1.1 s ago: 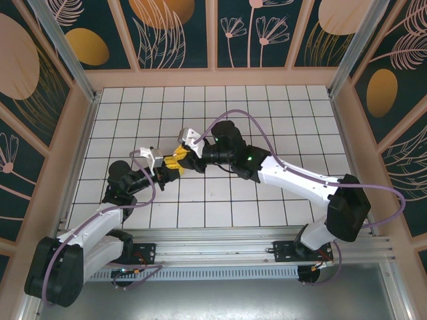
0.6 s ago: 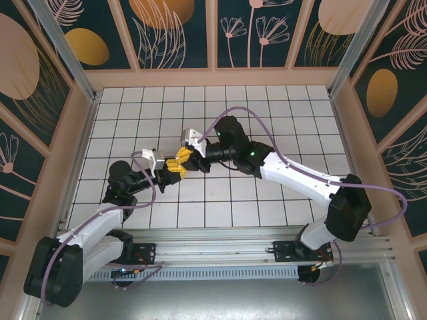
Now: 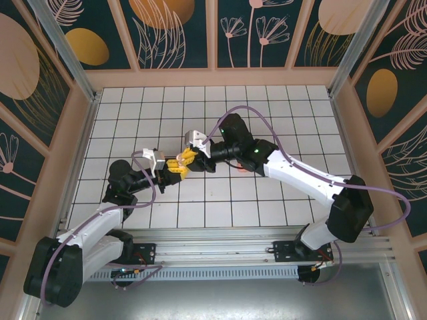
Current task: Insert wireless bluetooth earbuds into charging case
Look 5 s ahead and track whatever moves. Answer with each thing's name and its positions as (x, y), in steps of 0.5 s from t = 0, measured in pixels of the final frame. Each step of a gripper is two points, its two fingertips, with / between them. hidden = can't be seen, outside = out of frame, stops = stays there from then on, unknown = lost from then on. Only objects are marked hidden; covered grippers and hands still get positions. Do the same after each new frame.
beige earbud charging case: (183, 159) (183, 159) (186, 160) (187, 160) (188, 160) (189, 160) (189, 159) (189, 159) (198, 160) (206, 162) (212, 164)
beige wireless earbud: (181, 160) (181, 161) hidden hidden (190, 163) (191, 163) (191, 162) hidden hidden hidden hidden
robot's left gripper: (187, 164)/(188, 167) (188, 164)/(189, 167) (189, 166)/(190, 169) (190, 166)/(191, 169) (190, 166)/(191, 169) (190, 165)/(191, 168) (190, 165)/(191, 168) (190, 163)/(191, 166) (199, 163)/(201, 164) (211, 163)/(213, 163) (220, 172)/(223, 171)
robot's right gripper: (182, 163)/(182, 158) (183, 164)/(183, 158) (181, 165)/(181, 160) (183, 165)/(182, 156) (185, 167)/(183, 155) (192, 164)/(191, 150) (193, 162)/(193, 149) (198, 165)/(196, 154) (235, 151)/(244, 151) (242, 153)/(251, 155) (242, 152)/(251, 154)

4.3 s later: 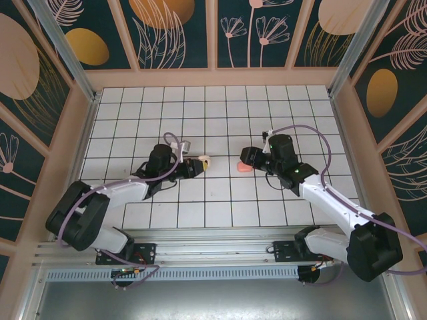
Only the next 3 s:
beige earbud charging case: (204, 161) (210, 163) (215, 166) (220, 168) stops
robot's left gripper: (204, 165)/(206, 165) (218, 166)/(220, 165) (219, 174)/(223, 172) (214, 173)/(222, 171) (151, 140)/(173, 135) (107, 164)/(132, 157) (114, 148)/(137, 144)
robot's right gripper: (241, 153)/(250, 155) (242, 152)/(251, 154) (243, 153)/(252, 155) (247, 152)/(257, 154) (265, 148)/(288, 151) (290, 147)/(314, 152) (284, 150)/(307, 151)

